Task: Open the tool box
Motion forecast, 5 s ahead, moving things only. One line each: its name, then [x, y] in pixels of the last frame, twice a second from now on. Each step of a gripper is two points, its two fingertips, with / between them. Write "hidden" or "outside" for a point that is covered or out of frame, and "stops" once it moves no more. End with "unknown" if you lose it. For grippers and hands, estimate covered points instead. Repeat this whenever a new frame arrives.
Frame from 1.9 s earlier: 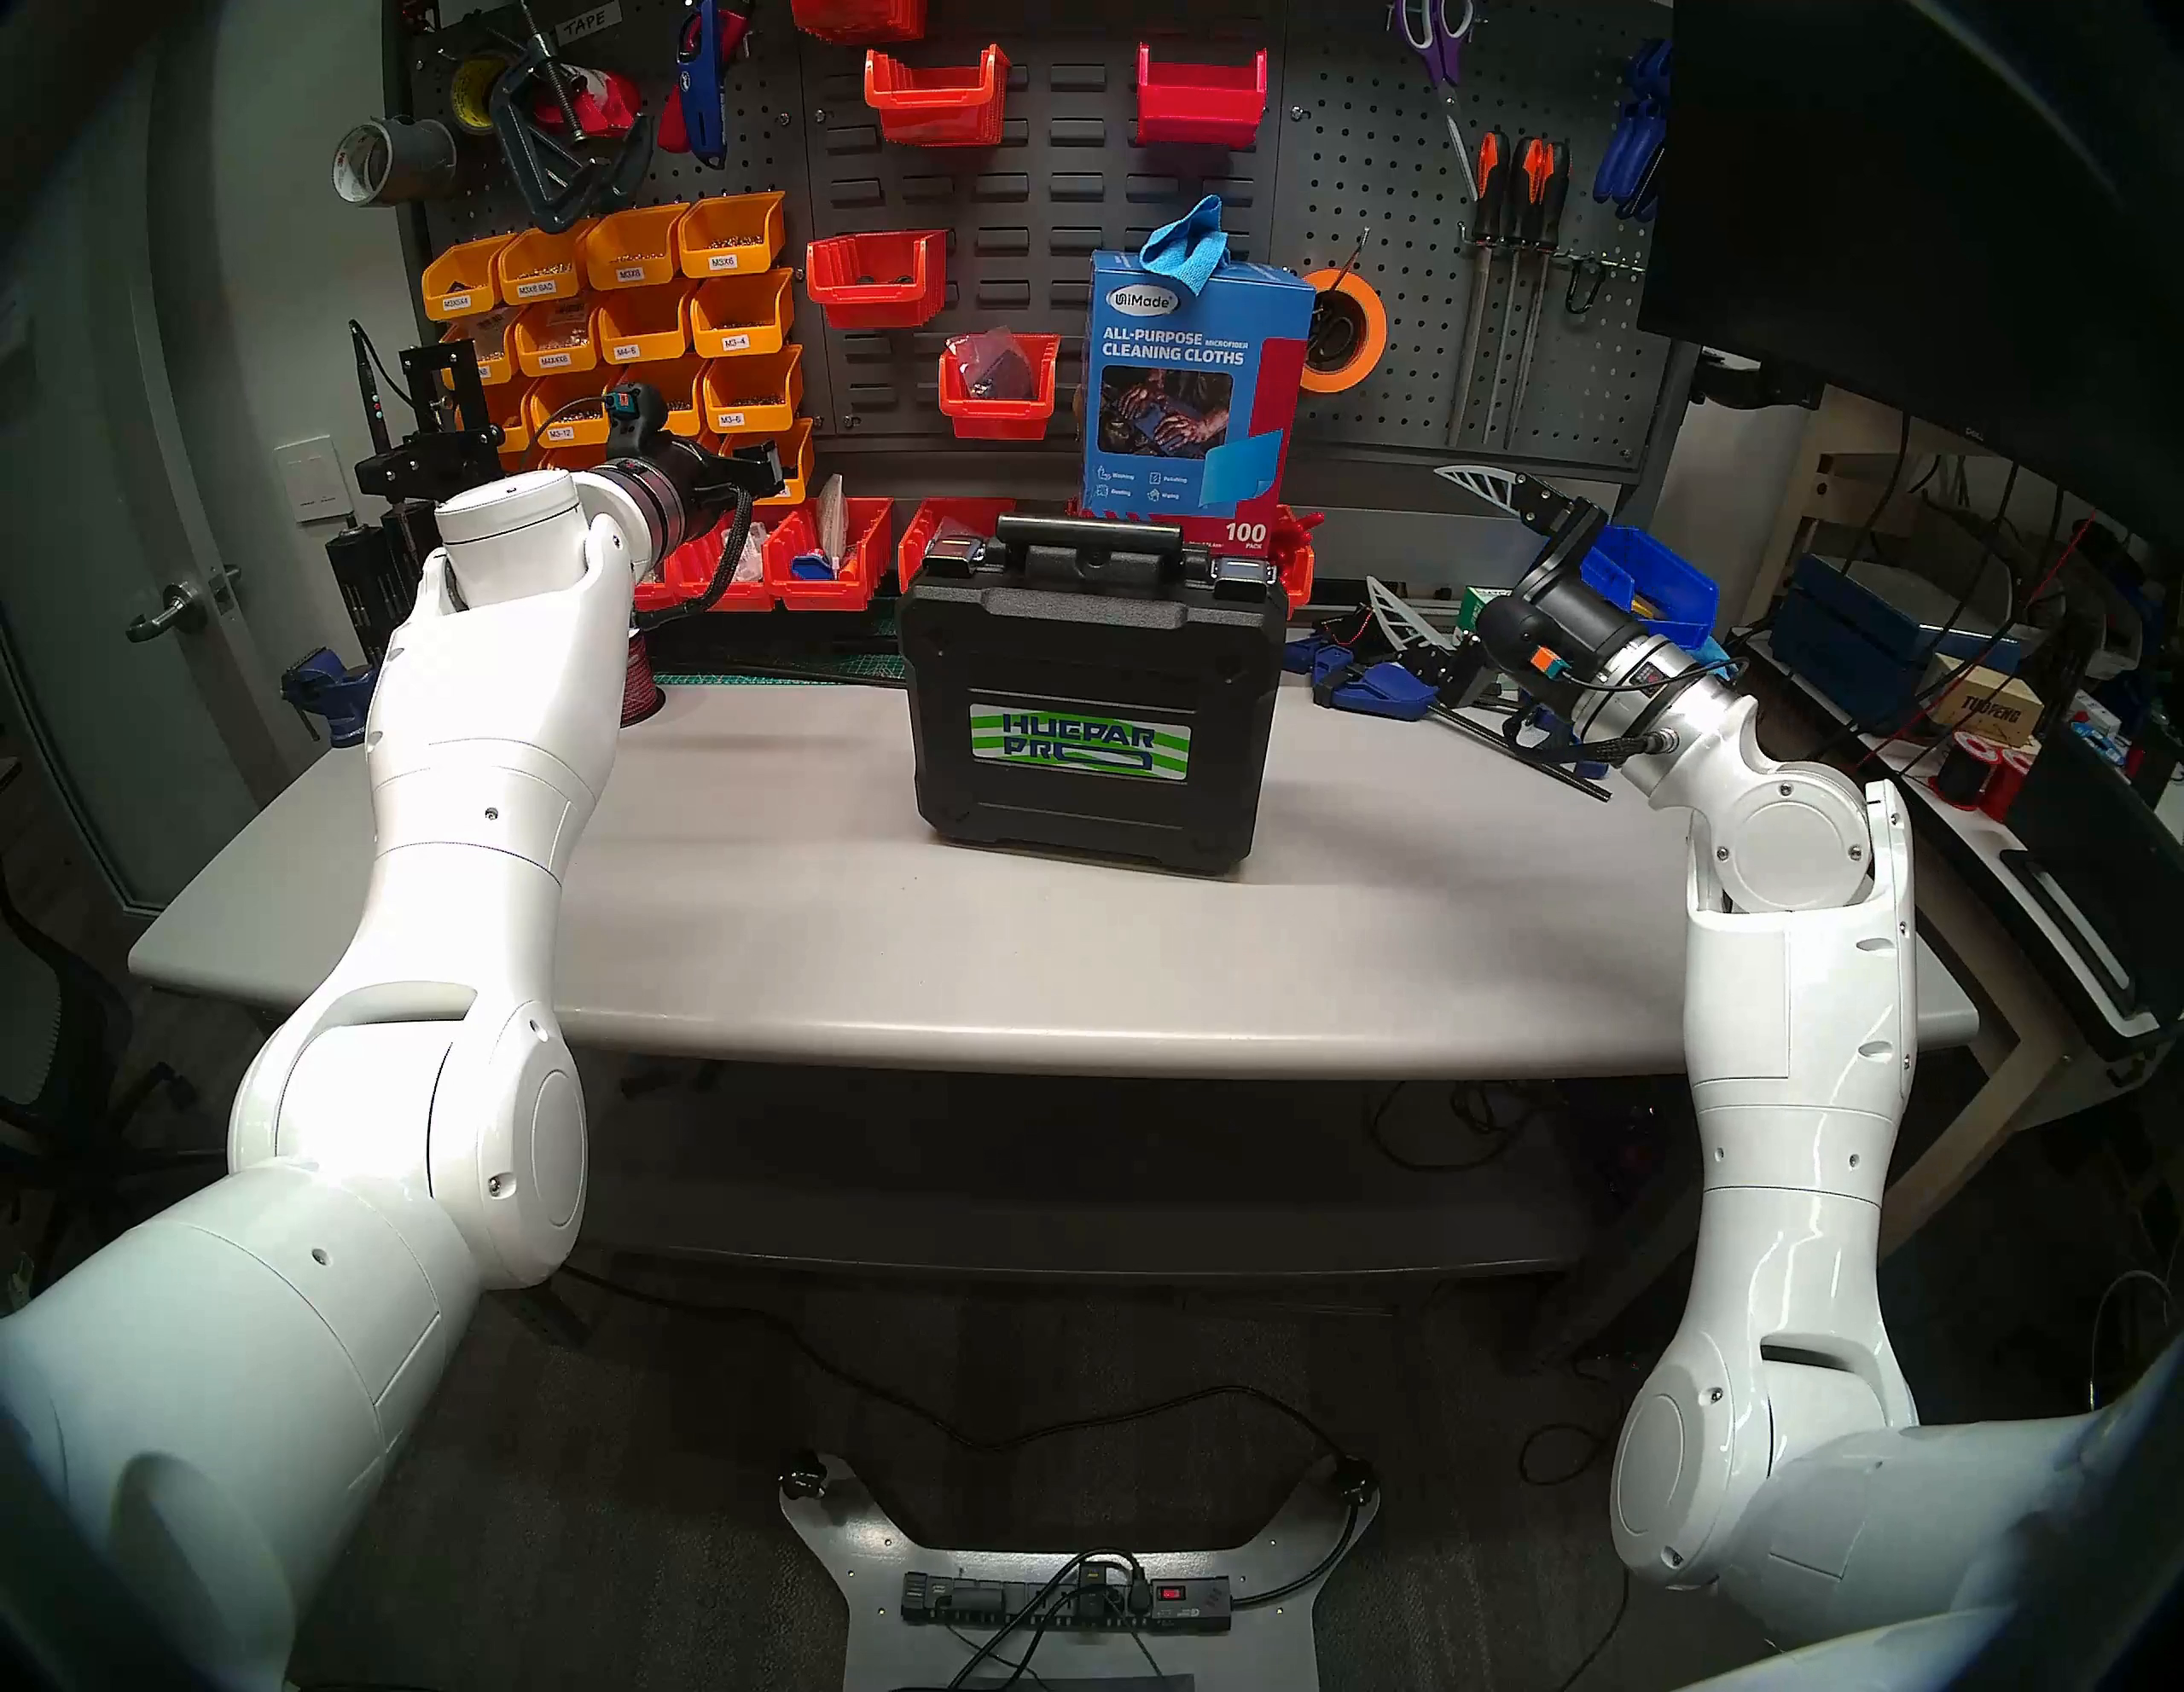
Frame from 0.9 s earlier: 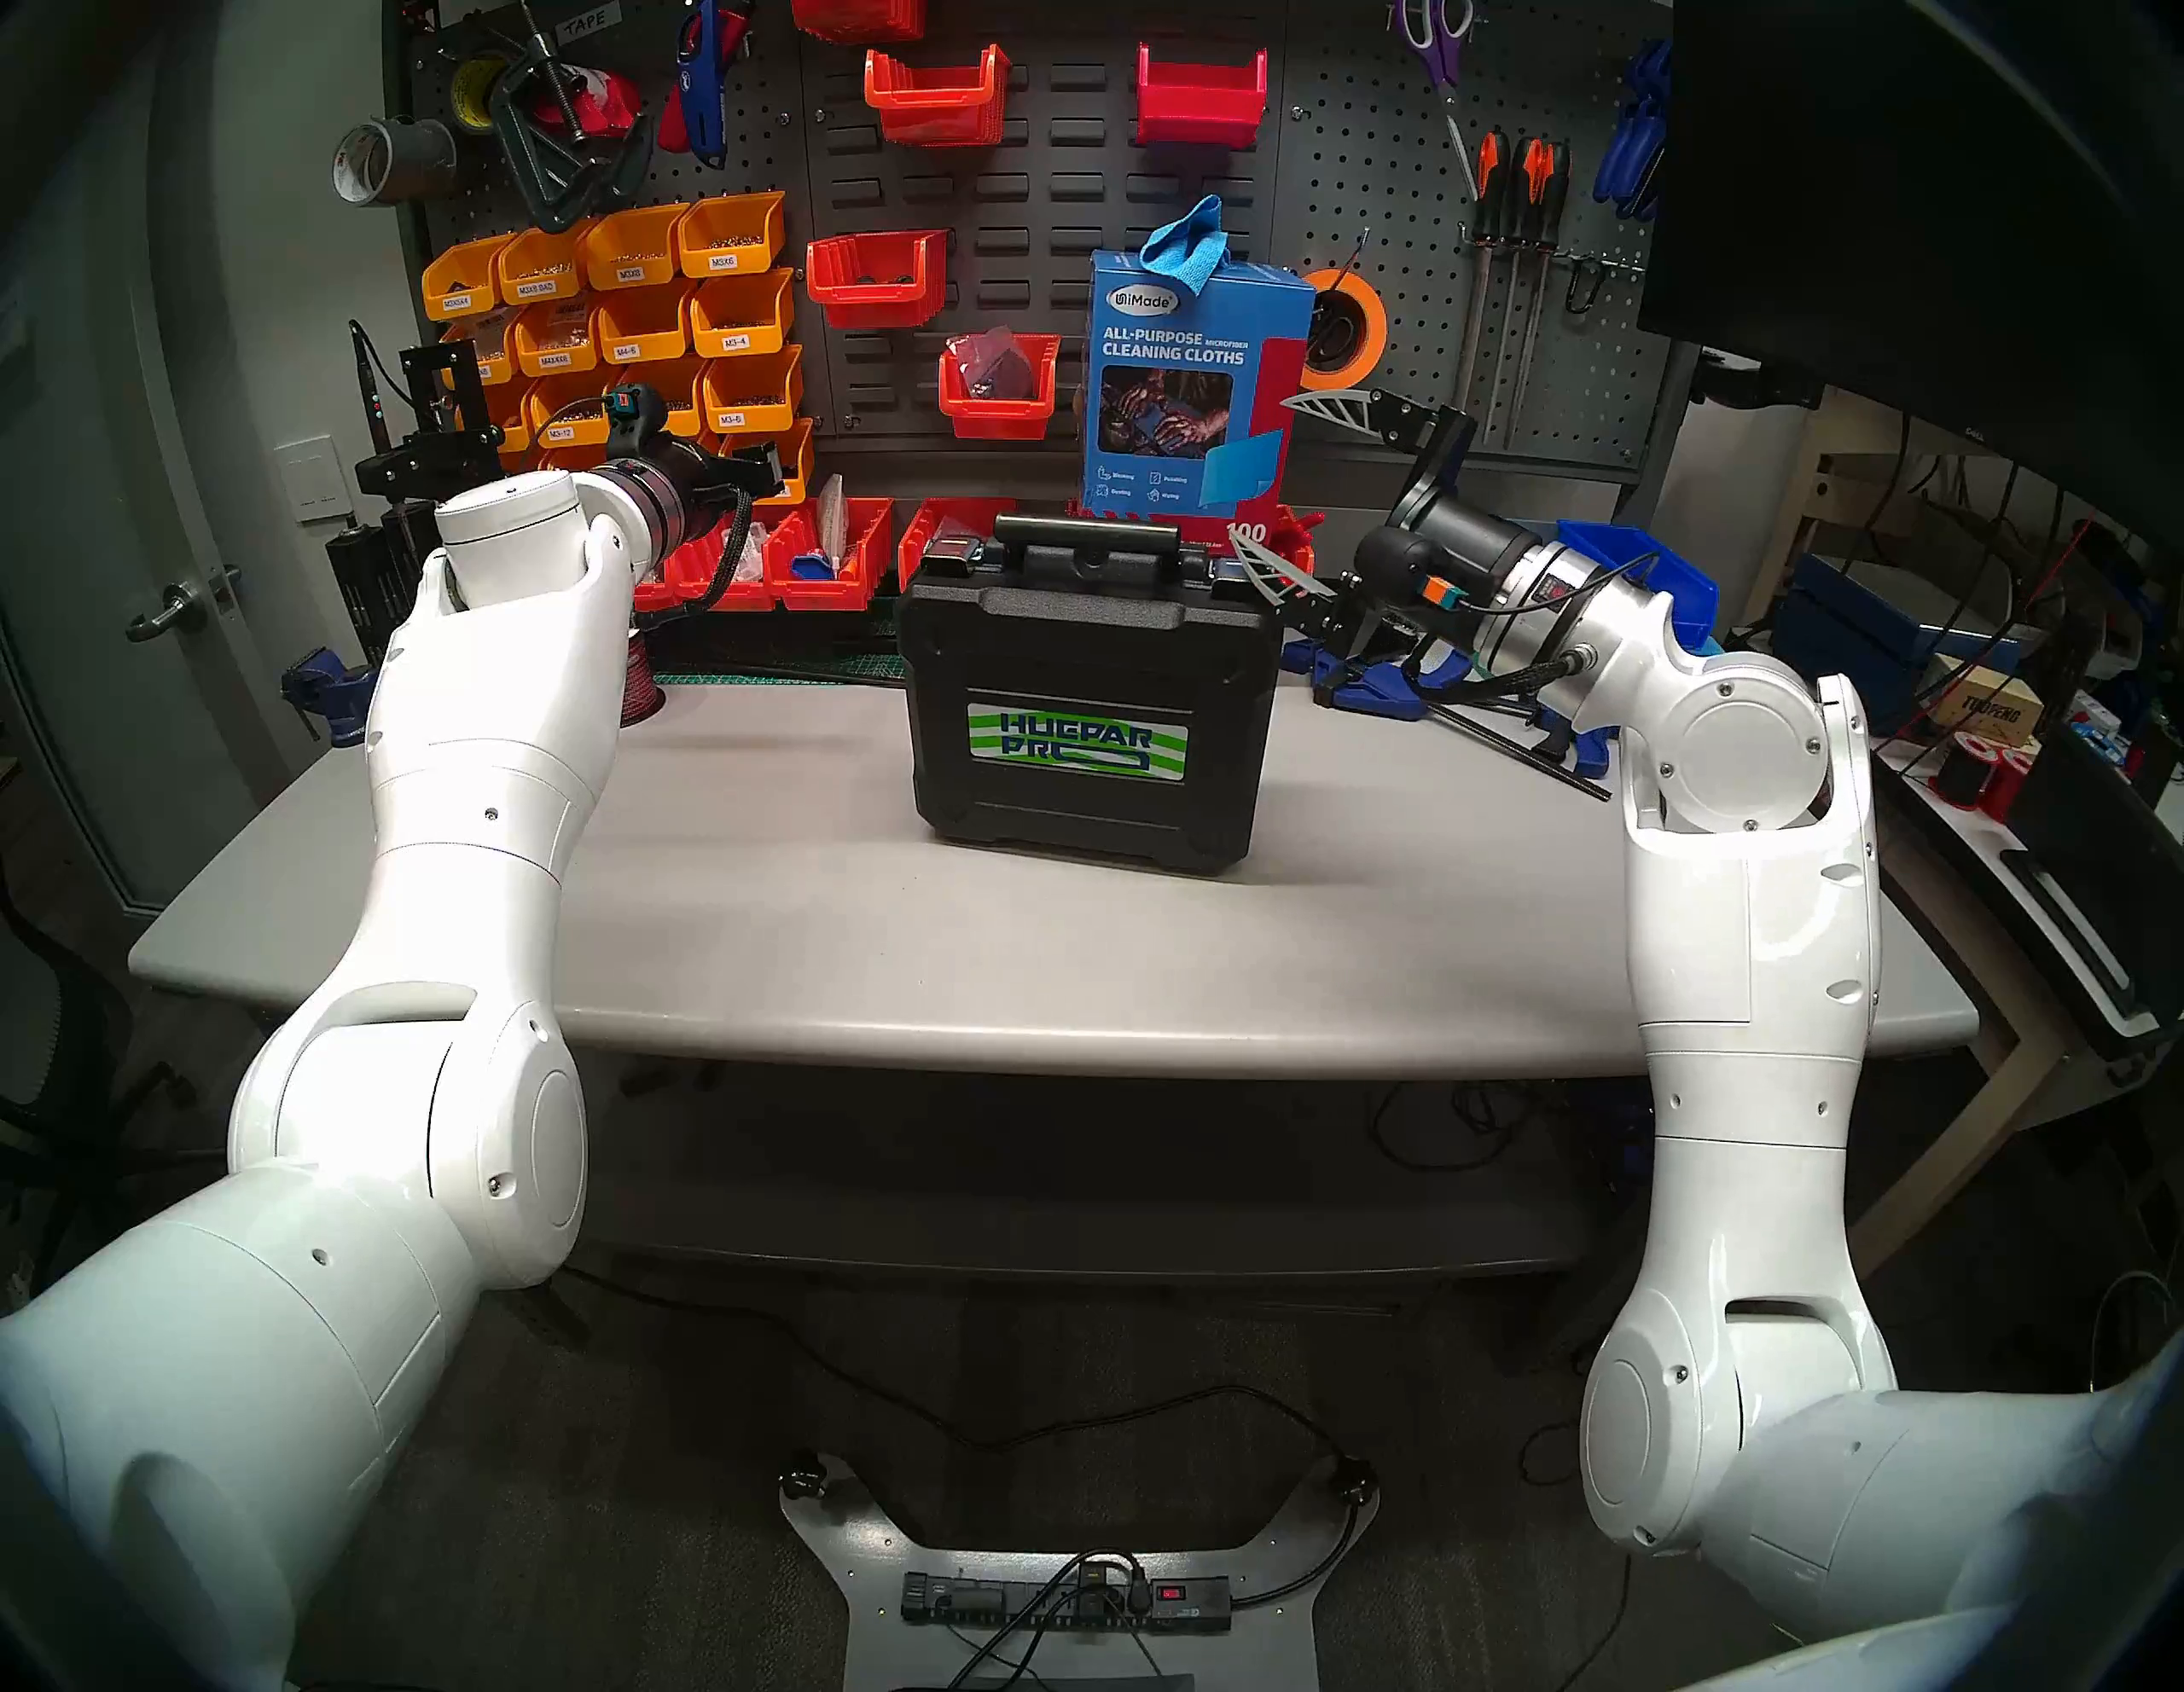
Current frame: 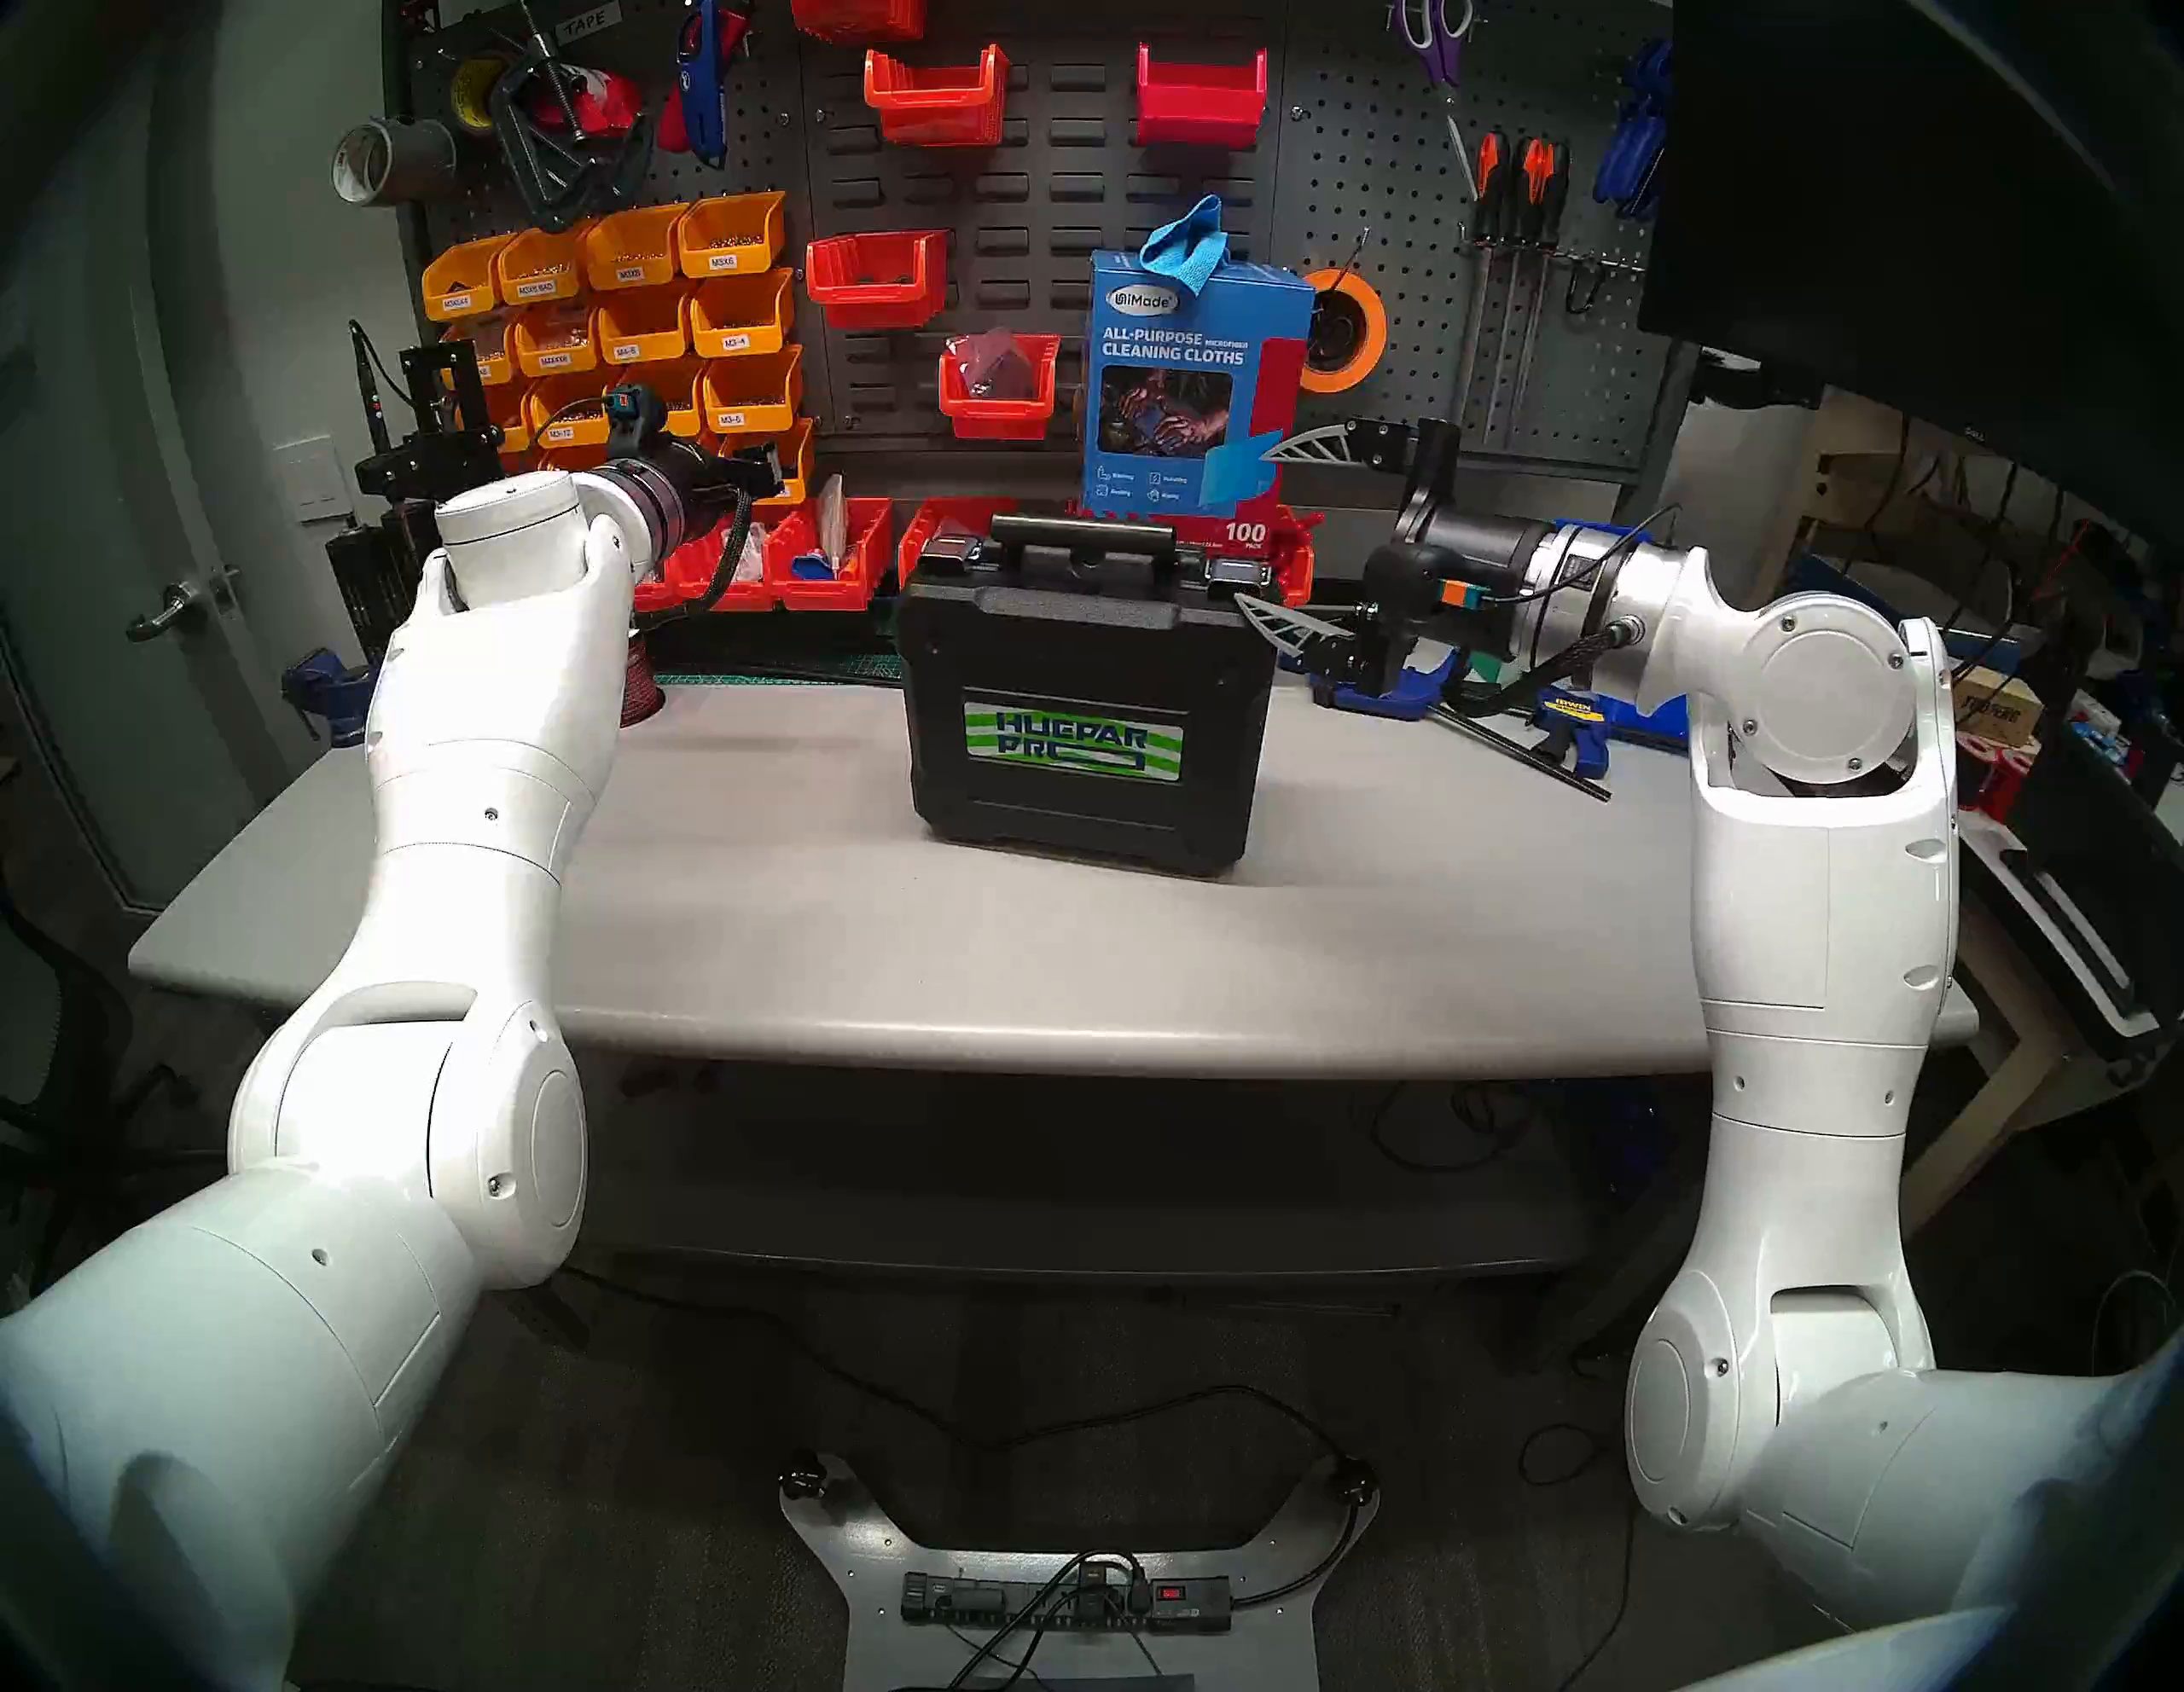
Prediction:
black tool box: [1085, 710] [1082, 710] [1082, 704] [1082, 692] [1085, 681] [1085, 679] [1085, 679] [1085, 676] stops
robot's right gripper: [1327, 470]/[1297, 606] [1255, 450]/[1233, 591] [1185, 479]/[1172, 612] [1155, 514]/[1146, 636] [1159, 462]/[1151, 586] [1134, 412]/[1135, 536] [1103, 419]/[1116, 540] [1096, 421]/[1114, 540] [1099, 449]/[1116, 536] [1095, 471]/[1109, 534] [1105, 479]/[1120, 532]

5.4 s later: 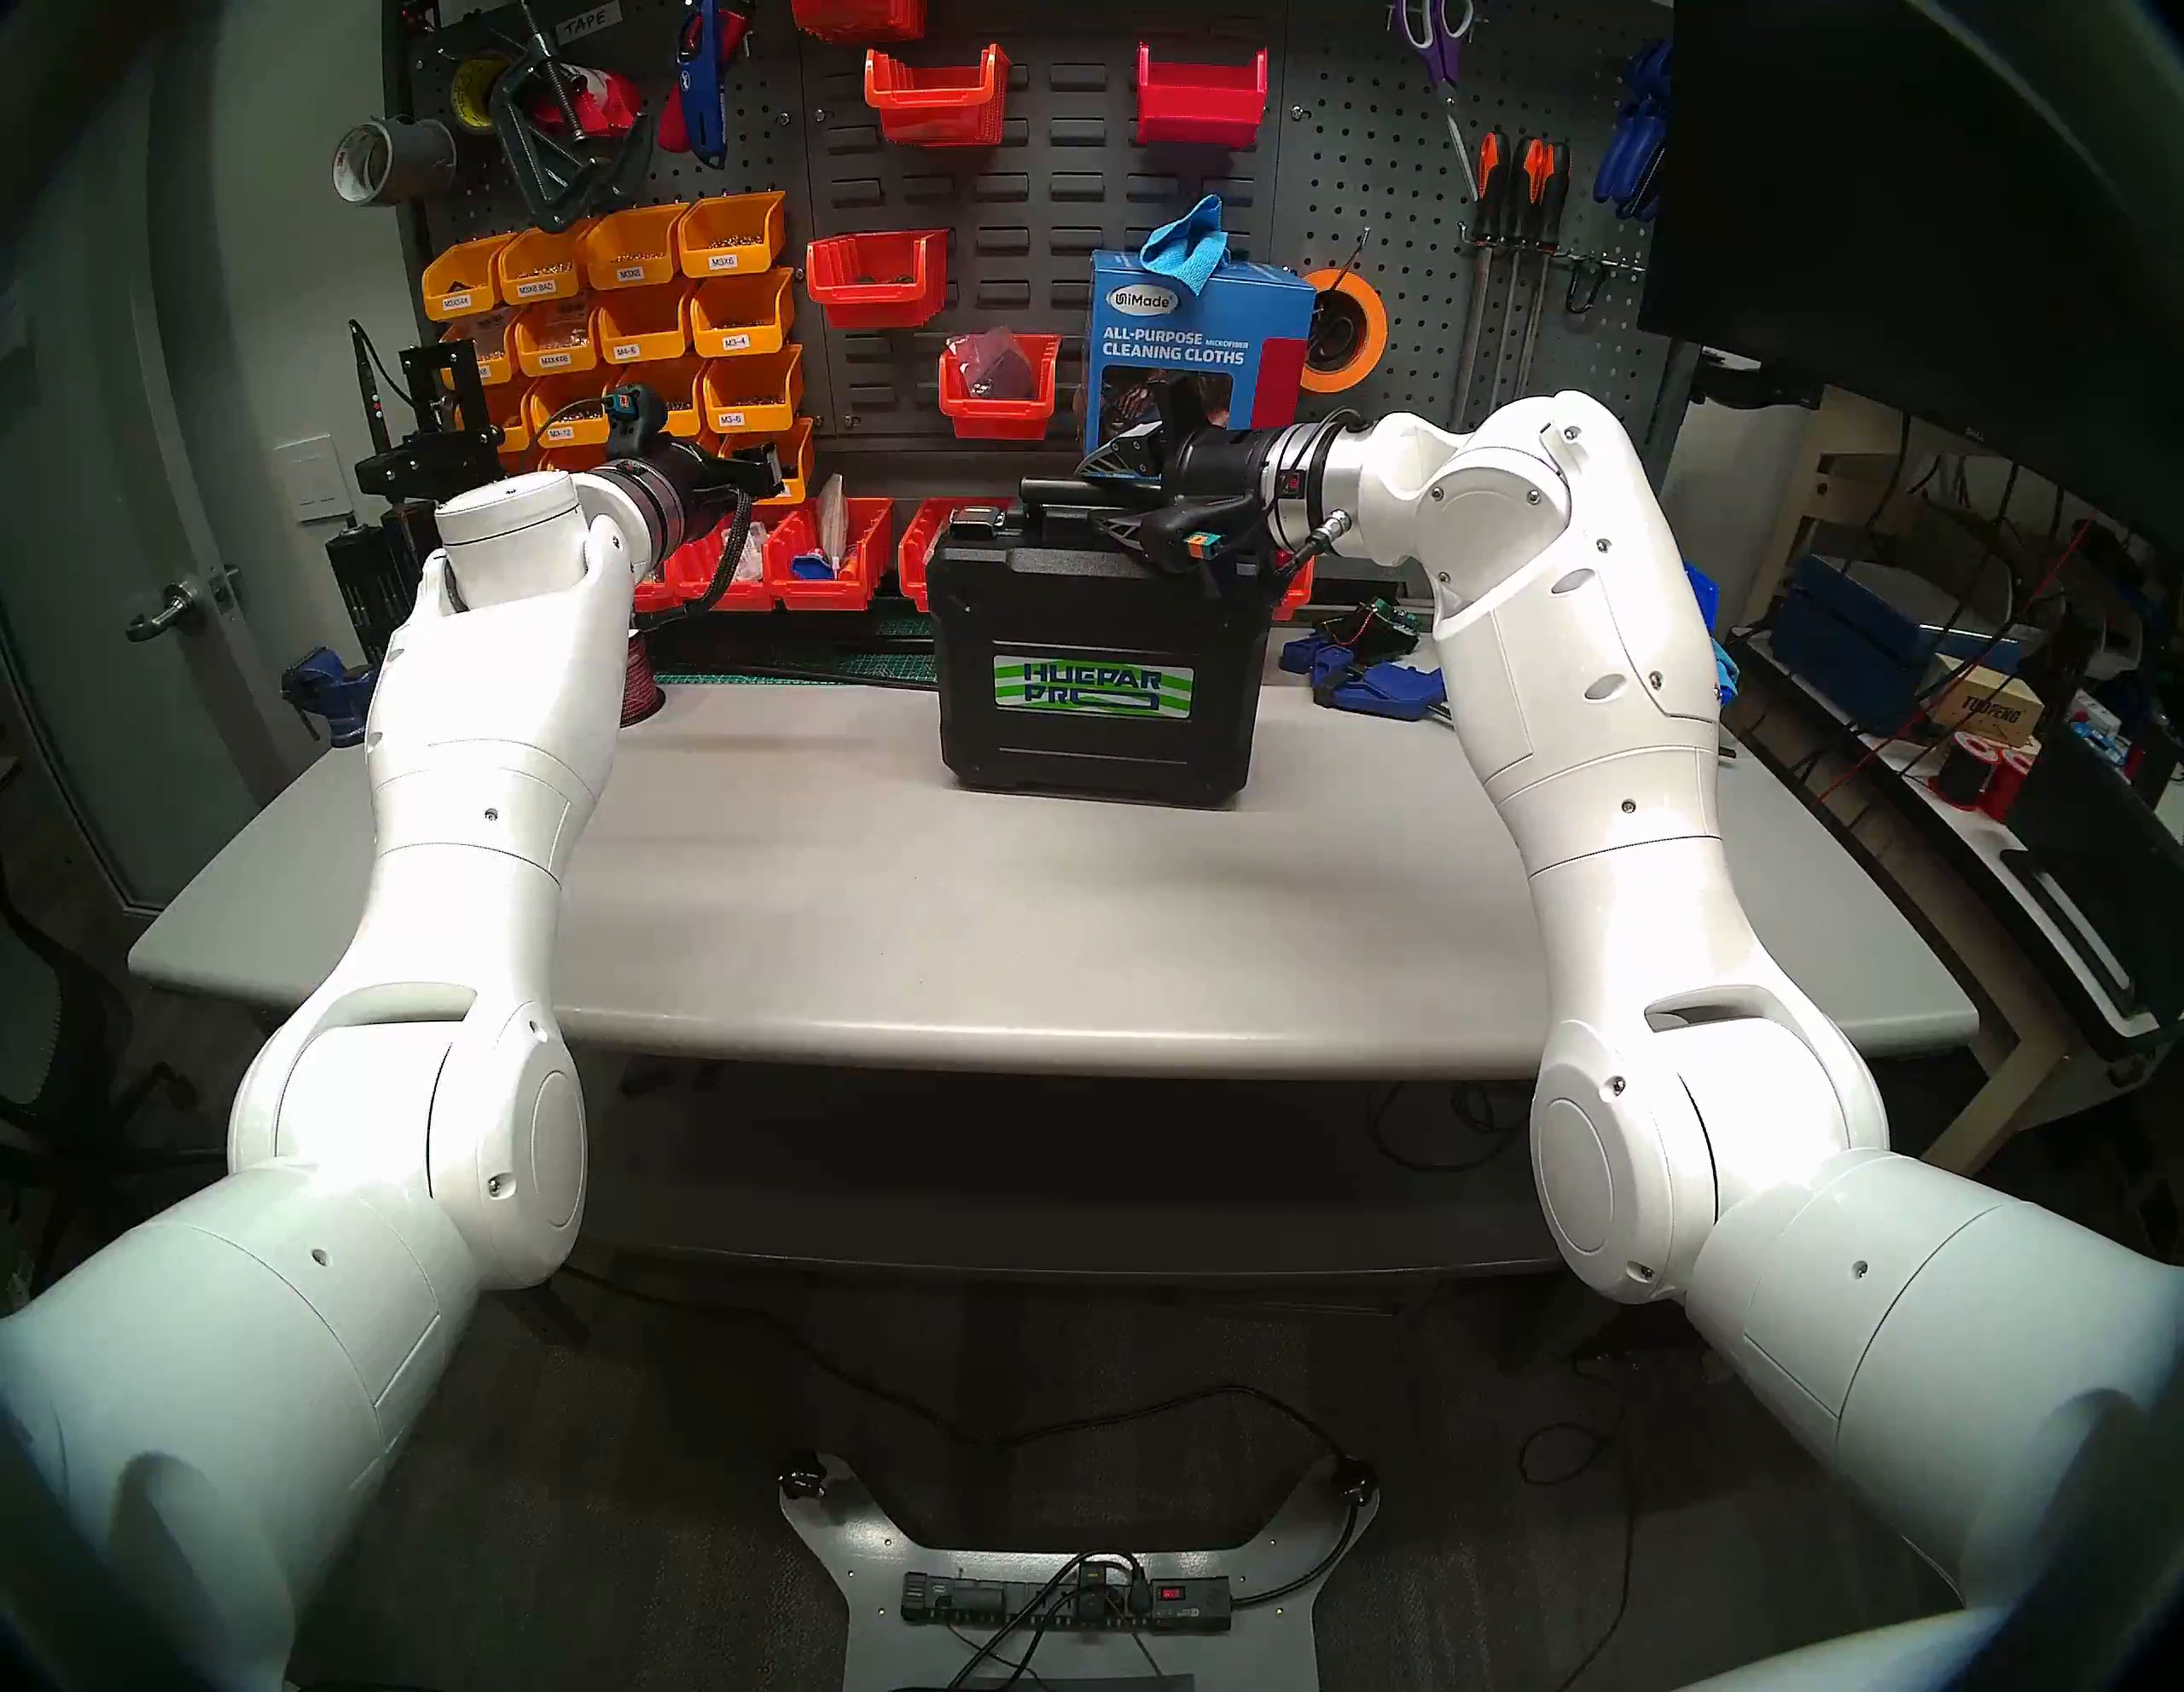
black tool box: [1099, 658] [1095, 655] [1095, 652] [1086, 656] [1118, 659] [1177, 661] [1234, 665] [1280, 684] [1325, 702] [1337, 714] [1340, 723]
robot's right gripper: [1124, 458]/[1140, 511] [1125, 475]/[1130, 493] [1132, 505]/[1137, 521] [1152, 489]/[1156, 500] [1203, 454]/[1205, 462] [1287, 421]/[1289, 429] [1278, 444]/[1280, 452] [1349, 433]/[1350, 442] [1404, 484]/[1405, 490] [1388, 492]/[1388, 497] [1418, 501]/[1418, 506]

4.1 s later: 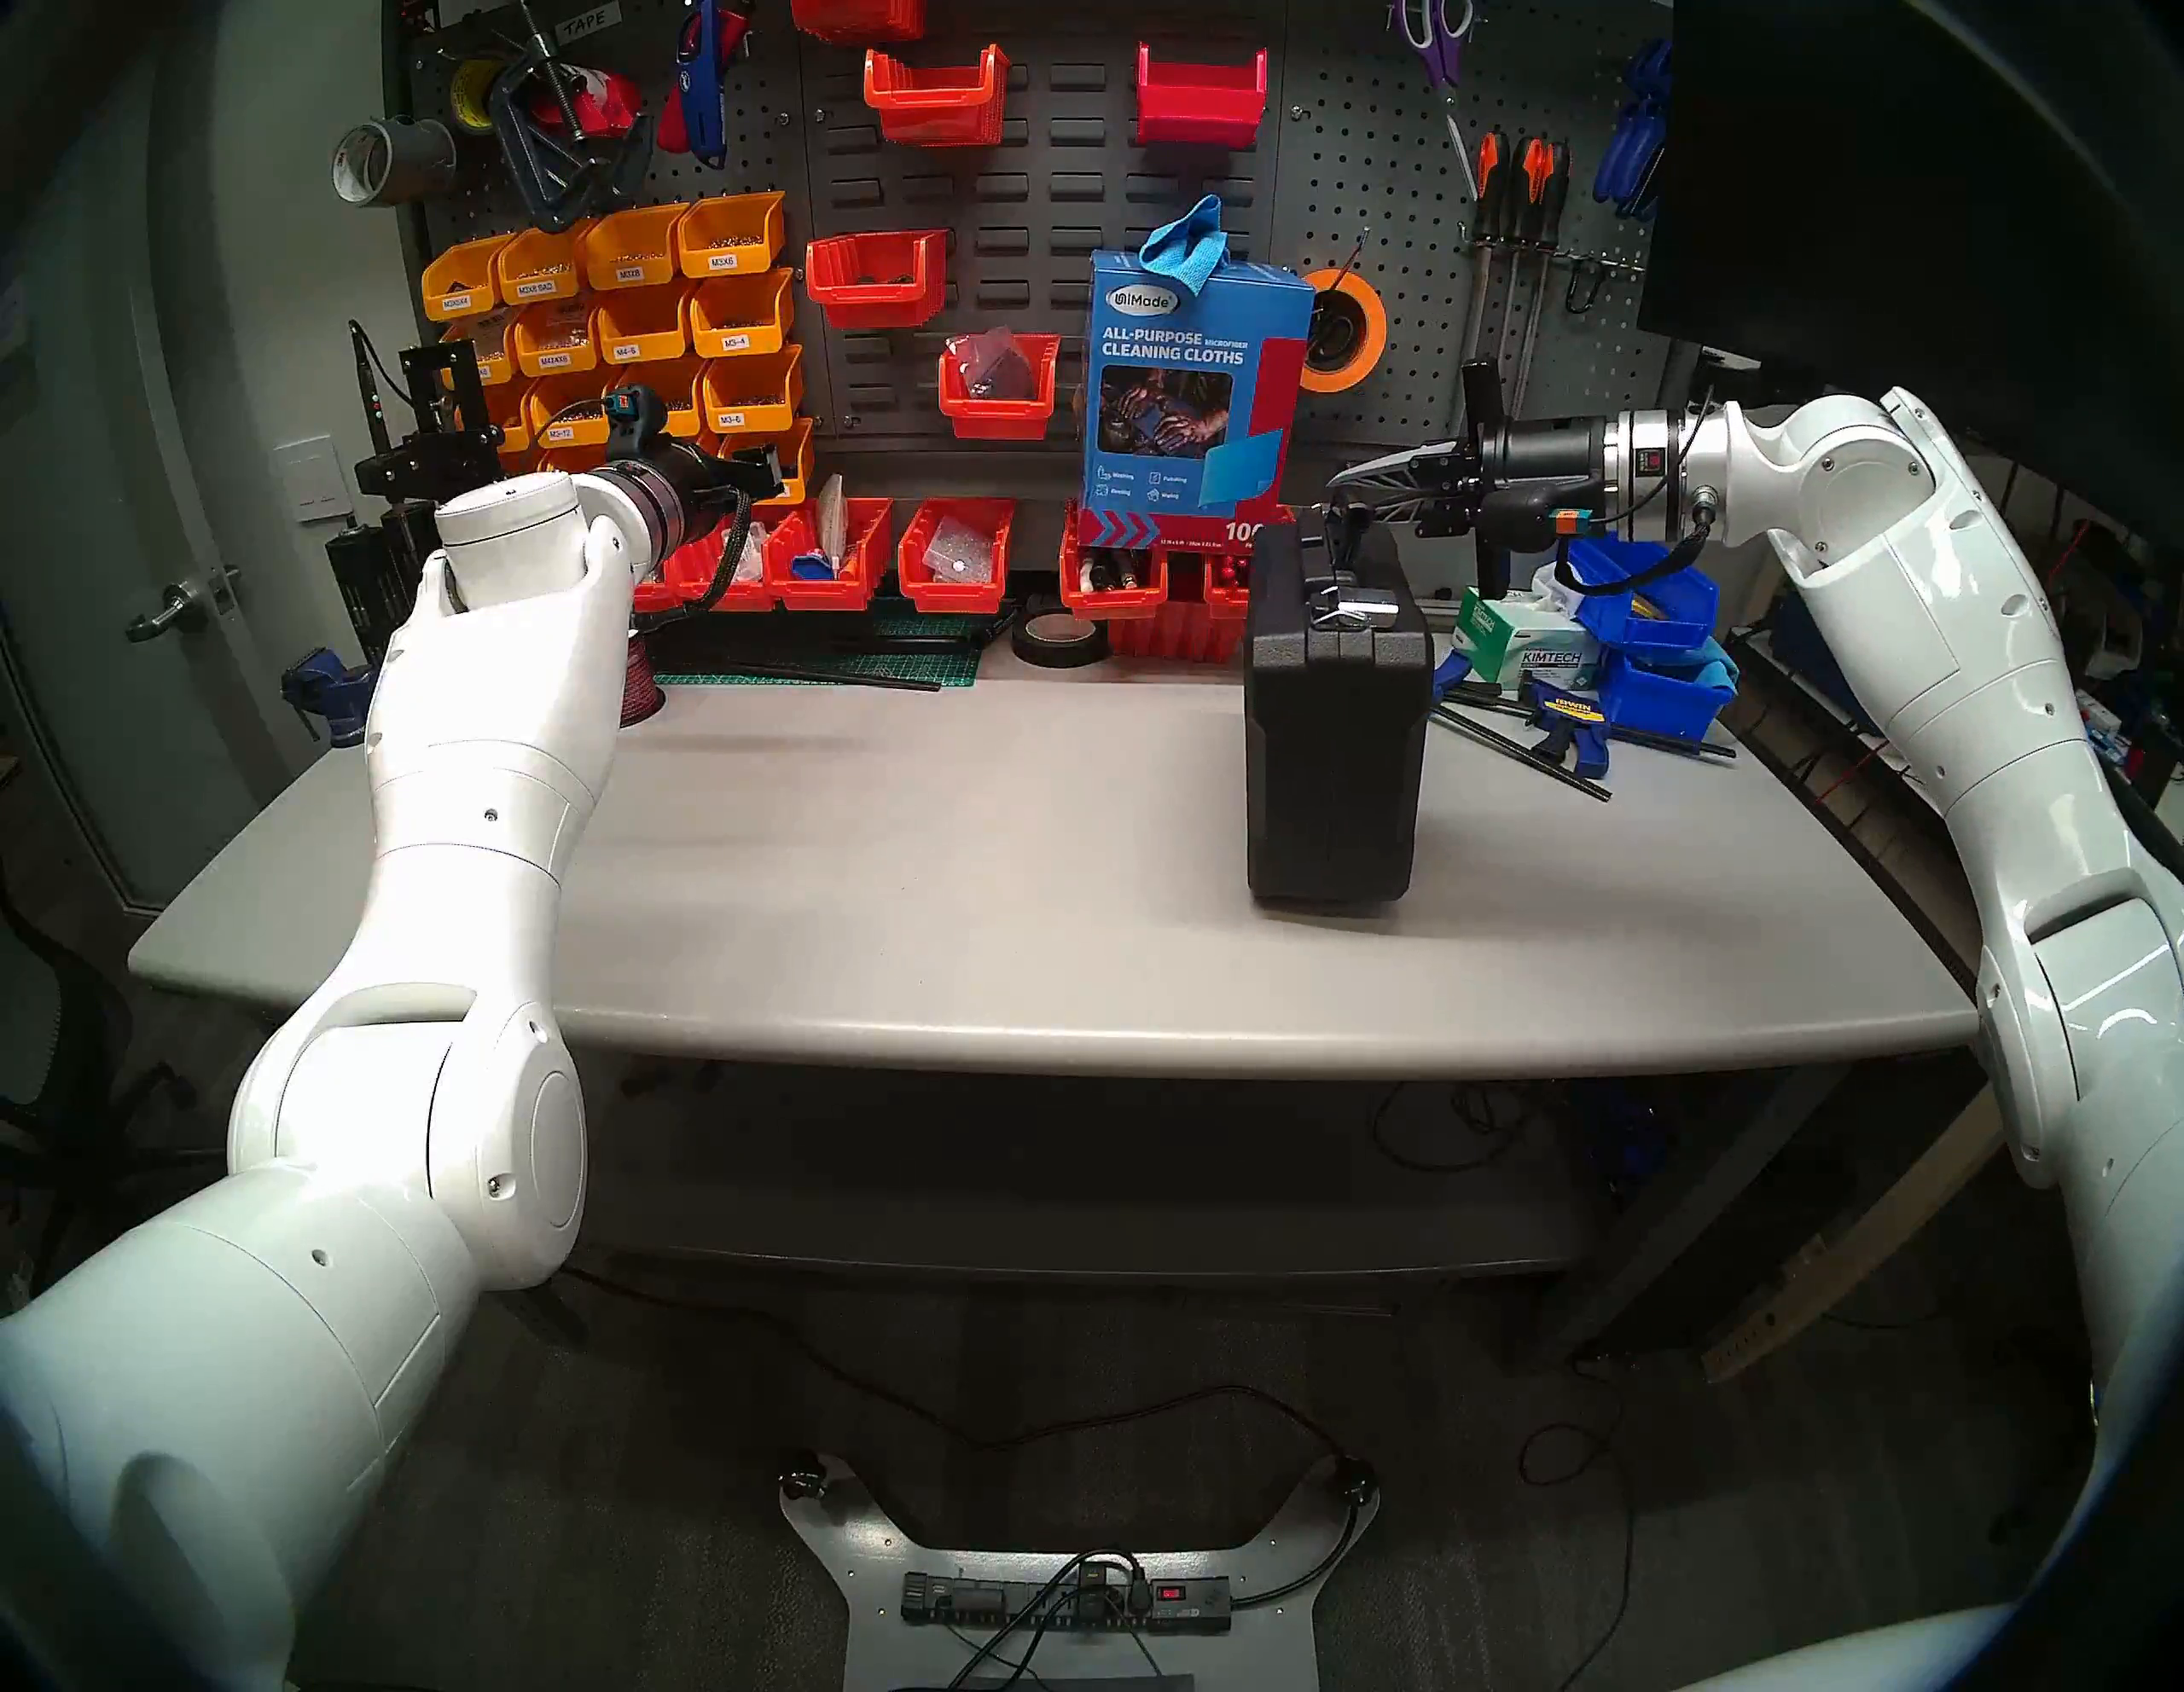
robot's left gripper: [663, 464]/[752, 452] [663, 464]/[752, 452] [663, 464]/[752, 452] [663, 464]/[752, 452] [663, 464]/[752, 452] [663, 464]/[752, 452] [663, 464]/[752, 452] [663, 464]/[752, 452] [663, 464]/[752, 452] [689, 445]/[777, 436] [797, 364]/[881, 372]
robot's right gripper: [1401, 486]/[1401, 493] [1386, 493]/[1387, 498] [1434, 504]/[1434, 509] [1477, 511]/[1477, 516] [1489, 508]/[1488, 513] [1500, 450]/[1489, 575] [1549, 485]/[1532, 607] [1666, 526]/[1631, 639] [1794, 535]/[1742, 634] stops

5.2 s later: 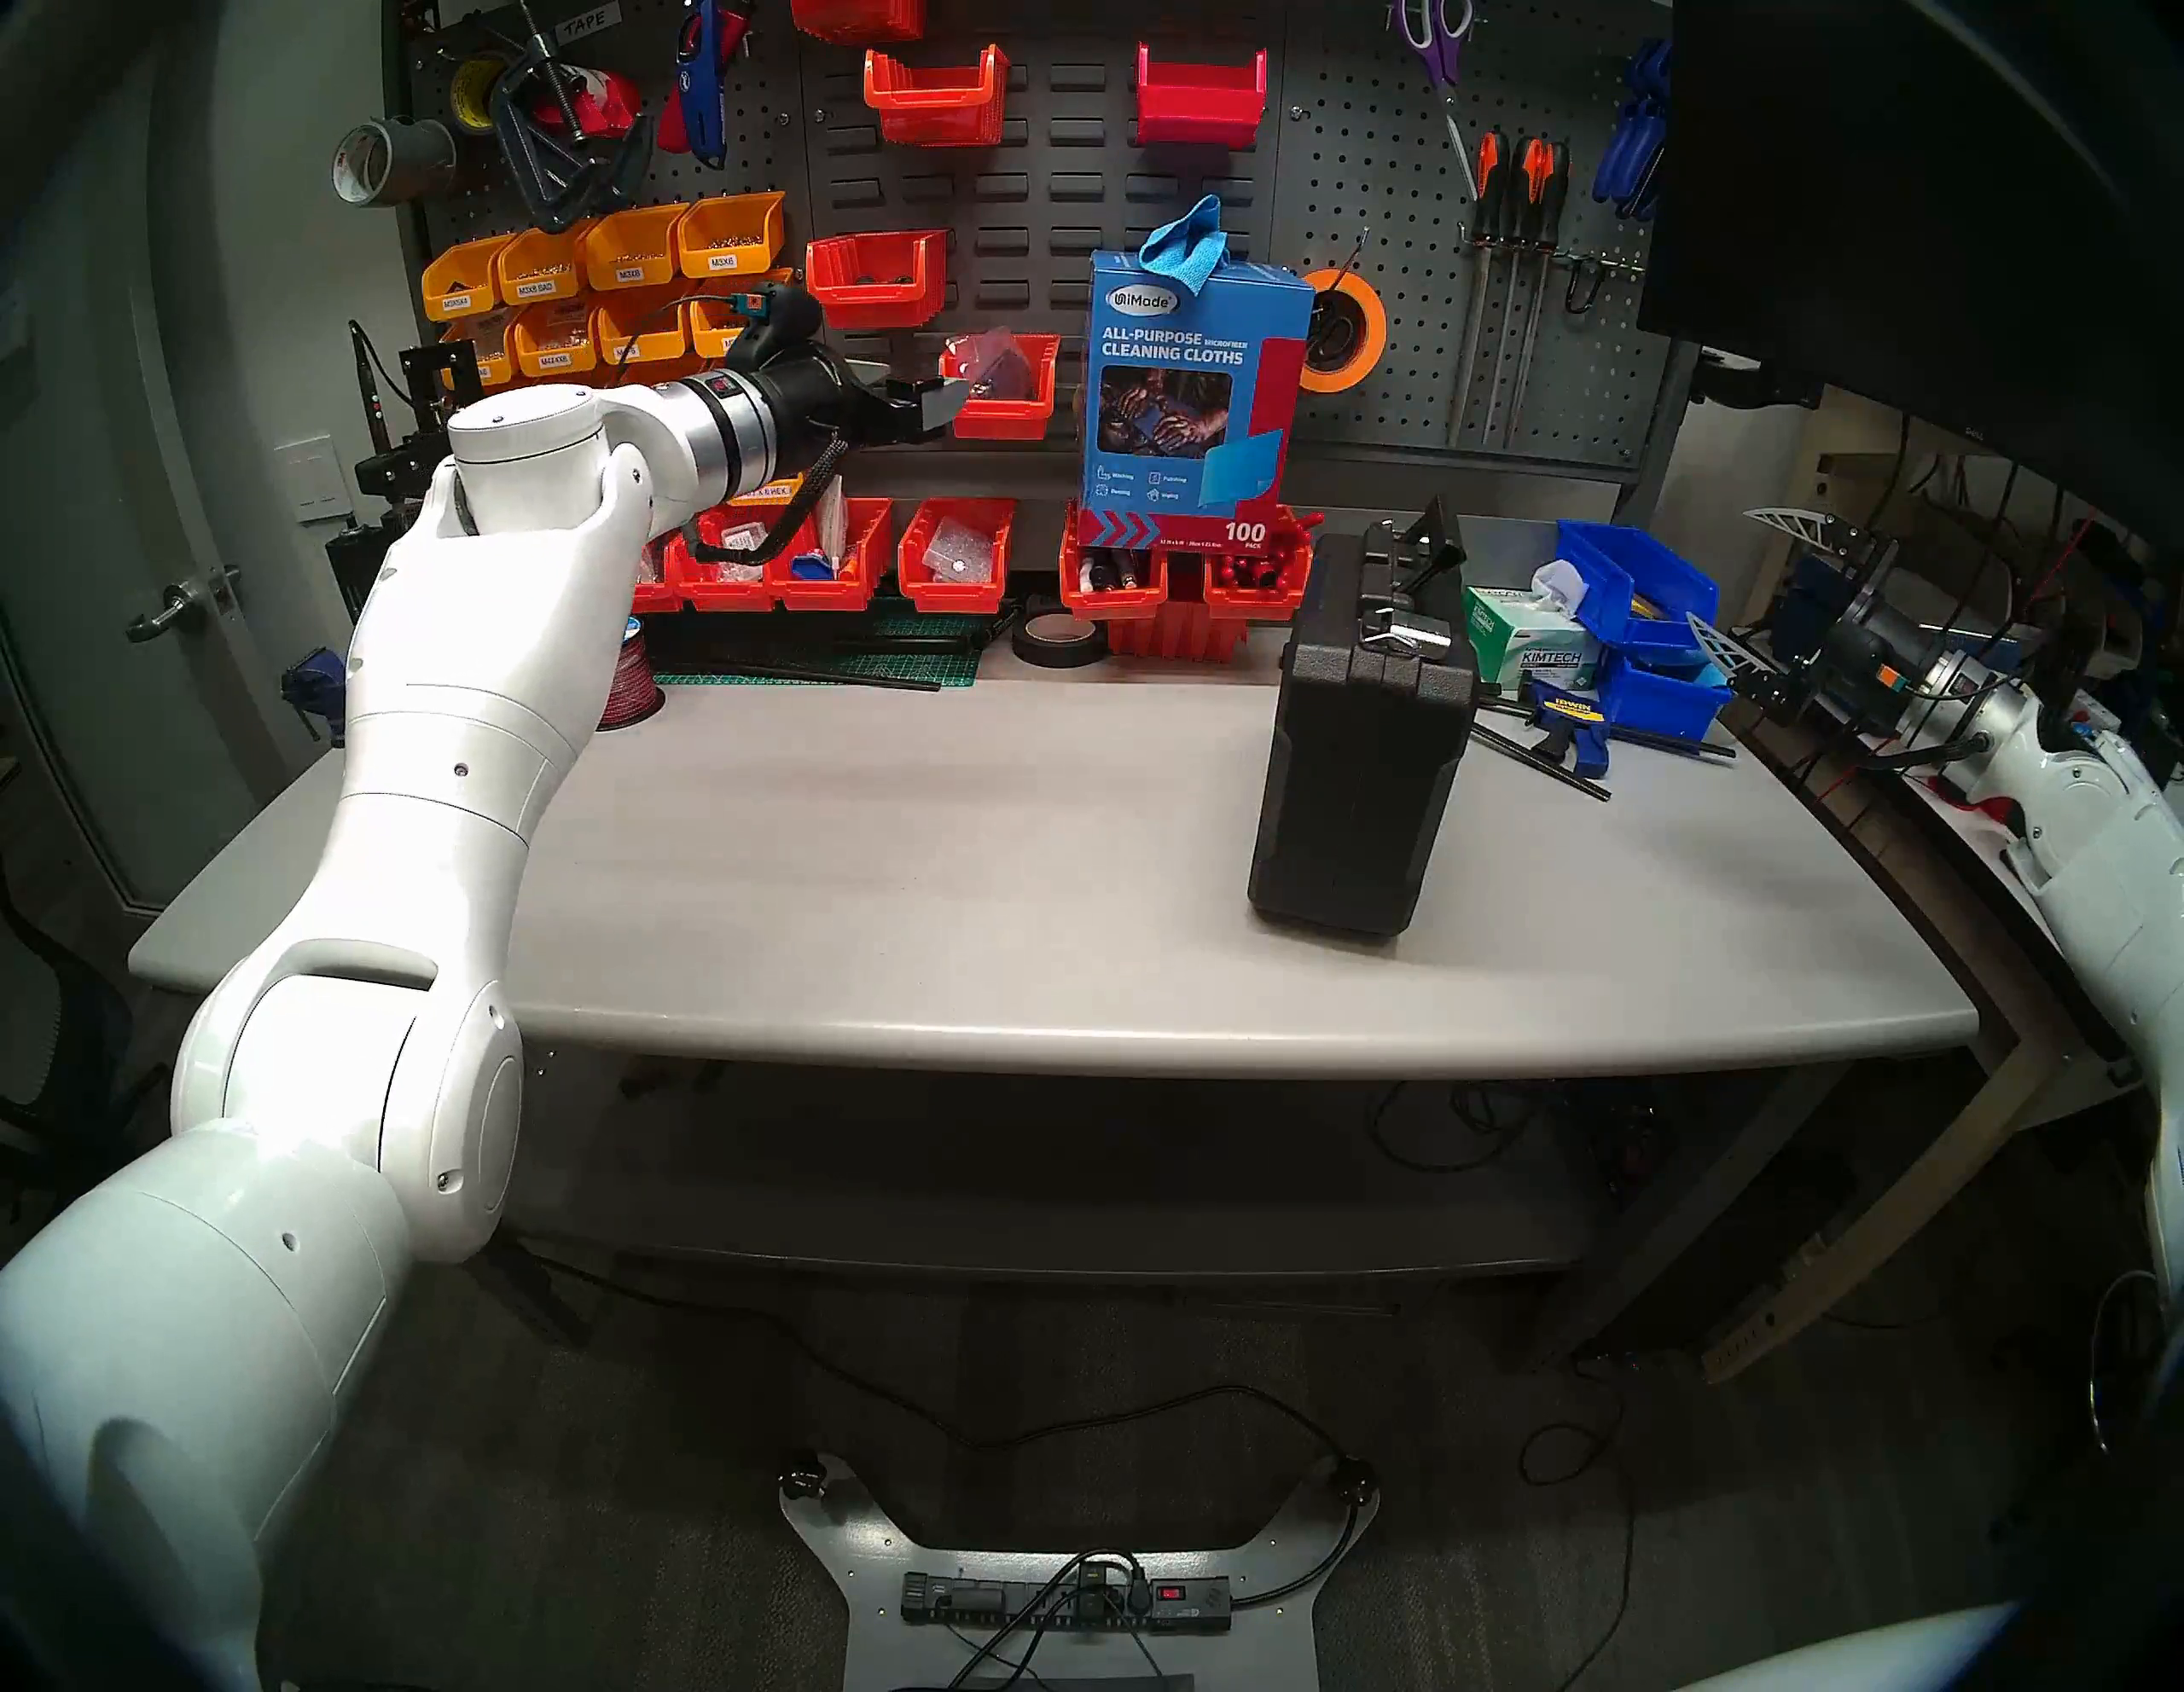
robot's left gripper: [867, 366]/[946, 385] [1078, 444]/[1136, 497] [1195, 483]/[1234, 553] [1268, 402]/[1314, 491] [1296, 417]/[1339, 525] [1297, 426]/[1330, 543] [1307, 419]/[1327, 545] [1321, 400]/[1333, 532] [1342, 413]/[1342, 544] [1376, 412]/[1364, 544] [1376, 411]/[1351, 542]

